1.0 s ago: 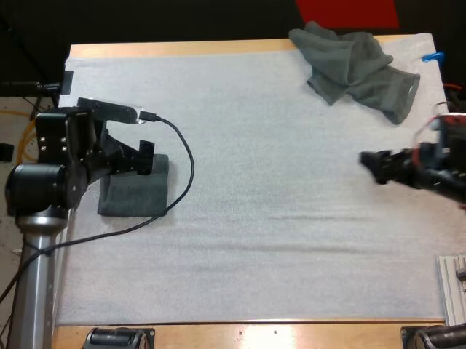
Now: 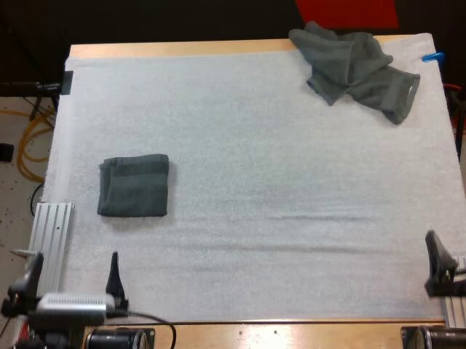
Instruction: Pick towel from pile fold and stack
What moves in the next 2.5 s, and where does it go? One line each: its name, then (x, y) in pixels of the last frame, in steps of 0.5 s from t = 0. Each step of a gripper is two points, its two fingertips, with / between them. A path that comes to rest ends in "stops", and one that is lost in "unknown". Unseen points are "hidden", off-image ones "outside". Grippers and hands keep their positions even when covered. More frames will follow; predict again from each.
robot's left gripper: (42, 259)/(110, 255) (62, 297)/(124, 292) (67, 261)/(127, 257) (74, 258)/(133, 254) stops
robot's right gripper: (428, 237)/outside (420, 254)/outside (417, 252)/outside (411, 250)/(463, 237) stops

